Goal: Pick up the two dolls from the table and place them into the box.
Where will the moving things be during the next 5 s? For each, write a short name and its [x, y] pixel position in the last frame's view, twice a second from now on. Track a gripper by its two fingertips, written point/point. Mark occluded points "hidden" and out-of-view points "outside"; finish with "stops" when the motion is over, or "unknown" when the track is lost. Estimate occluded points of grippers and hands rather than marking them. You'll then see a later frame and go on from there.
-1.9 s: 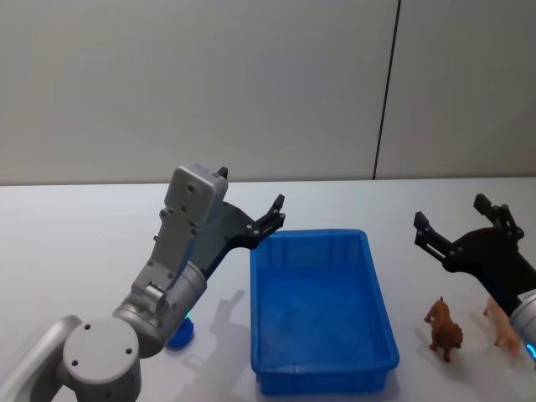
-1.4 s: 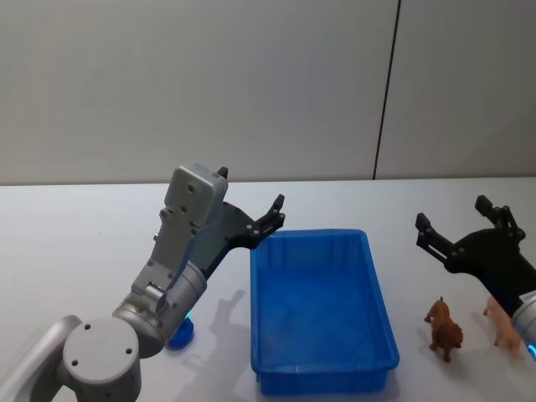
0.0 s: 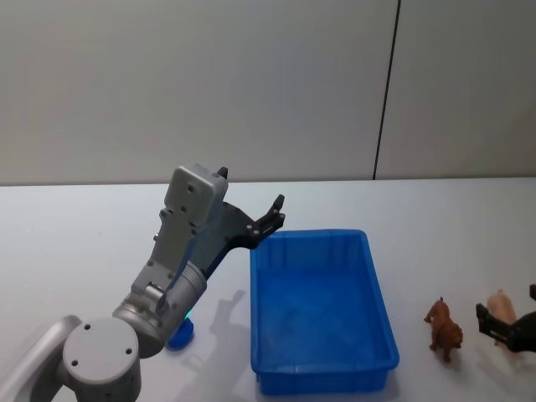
pink toy pig: [502, 321] [502, 321] [502, 315] [501, 302] [493, 284] [458, 247] [395, 246] [334, 281] [296, 302] stops
robot's right gripper: [479, 309]/[531, 290] [483, 334]/[533, 317] [481, 339]/[522, 326] [492, 331]/[511, 325] [488, 298]/[506, 291] [450, 264]/[467, 254] [387, 265]/[402, 252] [343, 284]/[371, 257] [369, 286]/[408, 255] [414, 303]/[456, 275] [423, 332]/[465, 307]

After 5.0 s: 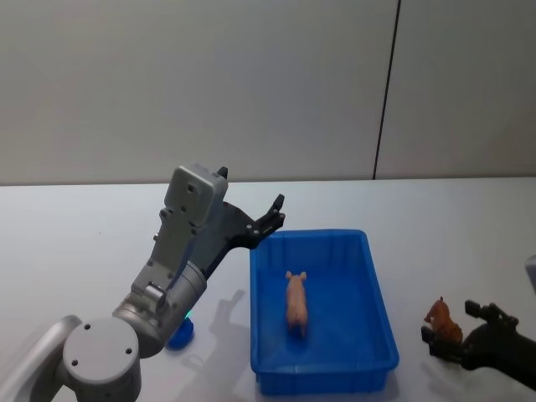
pink toy pig: [296, 302] [296, 302] [296, 302] [296, 302] [296, 302] [296, 302] [291, 302] [286, 302] stops
brown toy lion: [445, 329] [440, 310] [435, 291] [421, 272] [375, 253] [352, 276] [338, 338] stops
robot's left gripper: [225, 166]/[279, 194] [225, 166]/[279, 194] [225, 166]/[279, 194] [225, 166]/[279, 194] [225, 166]/[279, 194] [225, 166]/[279, 194] [225, 166]/[279, 194] [225, 166]/[279, 194] [225, 167]/[279, 194] [199, 185]/[253, 212] [159, 234]/[213, 258]
robot's right gripper: [423, 332]/[465, 307] [422, 343]/[457, 324] [433, 323]/[451, 313] [414, 282]/[432, 269] [365, 263]/[382, 247] [345, 280]/[361, 264] [332, 293]/[363, 264] [372, 273]/[412, 242] [420, 264]/[463, 237] [438, 262]/[482, 236] [443, 261]/[487, 236]

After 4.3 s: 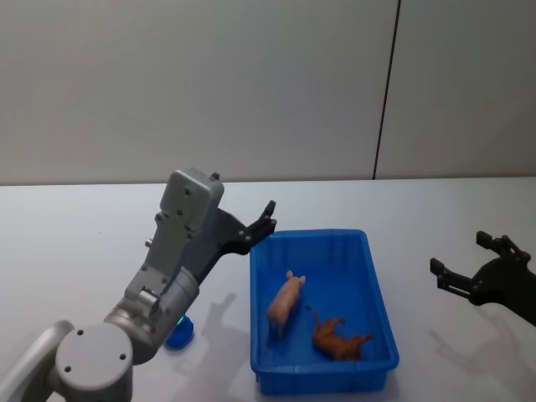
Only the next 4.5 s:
small round blue toy: [178, 328] [178, 328] [178, 328] [178, 328] [178, 328] [178, 328] [196, 305] [218, 276] [241, 246] [310, 264]
robot's left gripper: [215, 173]/[269, 201] [172, 211]/[227, 237] [153, 259]/[206, 283] [154, 293]/[204, 316] [155, 304]/[203, 324] [157, 305]/[201, 324] [168, 313]/[194, 325] [177, 284]/[199, 295] [228, 233]/[247, 244] [270, 208]/[311, 235]
robot's right gripper: [433, 263]/[477, 237] [441, 262]/[485, 236] stops

